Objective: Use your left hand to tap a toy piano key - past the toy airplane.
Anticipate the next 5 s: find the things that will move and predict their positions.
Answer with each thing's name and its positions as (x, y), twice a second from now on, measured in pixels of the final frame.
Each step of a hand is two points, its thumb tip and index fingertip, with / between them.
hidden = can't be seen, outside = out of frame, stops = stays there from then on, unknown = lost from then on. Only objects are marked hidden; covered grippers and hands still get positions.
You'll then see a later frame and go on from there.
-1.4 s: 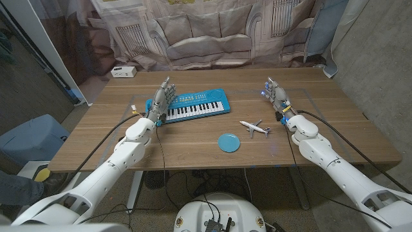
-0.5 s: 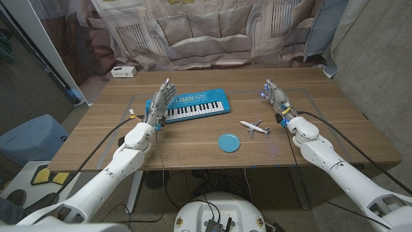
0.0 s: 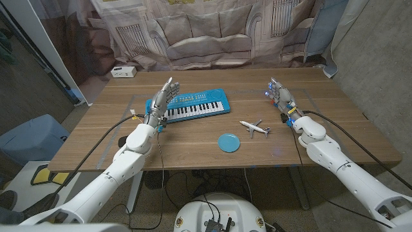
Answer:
left robot hand: (171, 78)/(178, 83) (172, 78)/(175, 82) (173, 79)/(173, 81) (174, 80)/(172, 80) (179, 82)/(171, 79) (183, 85)/(173, 79) (187, 86)/(172, 79) (189, 87)/(171, 78) (191, 89)/(172, 79) (196, 93)/(176, 82) (201, 96)/(180, 86)
right robot hand: (272, 78)/(270, 84) (272, 78)/(270, 84) (273, 79)/(271, 84) (274, 79)/(271, 84) (275, 80)/(272, 84) (275, 81)/(273, 86) (276, 83)/(274, 87) (277, 84)/(275, 89) (279, 85)/(276, 90) stops

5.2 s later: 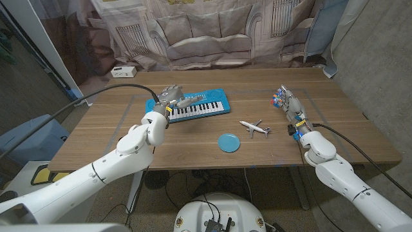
left robot hand: (202, 97)/(181, 88) (202, 100)/(181, 91) (203, 102)/(181, 94) (203, 105)/(183, 97) (205, 107)/(185, 99) (206, 108)/(186, 101) (207, 110)/(187, 104) (208, 110)/(187, 106) stops

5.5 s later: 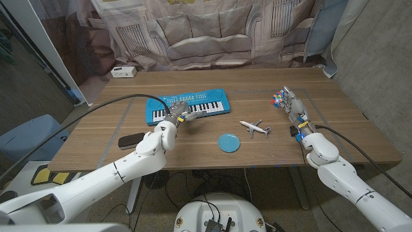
left robot hand: (205, 112)/(185, 108) (205, 112)/(185, 108) (205, 111)/(184, 107) (204, 109)/(185, 102) (204, 106)/(185, 99) (203, 105)/(189, 99) (203, 104)/(188, 94) (201, 102)/(186, 93) (197, 98)/(182, 91) (192, 95)/(178, 90) (186, 92)/(173, 88)
right robot hand: (285, 86)/(281, 91) (284, 87)/(281, 92) (283, 88)/(281, 92) (283, 88)/(281, 92) (283, 87)/(281, 92) (283, 87)/(281, 92) (283, 88)/(281, 92) (283, 88)/(281, 91) (282, 87)/(279, 91) (279, 85)/(276, 90) (276, 84)/(273, 88)

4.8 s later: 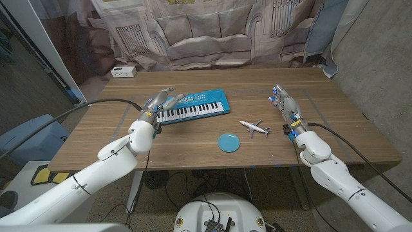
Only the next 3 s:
left robot hand: (188, 93)/(174, 89) (183, 89)/(172, 87) (180, 85)/(174, 85) (178, 80)/(177, 82) (175, 75)/(178, 80) (172, 75)/(175, 80) (169, 77)/(173, 81)
right robot hand: (277, 84)/(274, 89) (275, 83)/(272, 87) (271, 83)/(268, 86) (270, 83)/(268, 86) stops

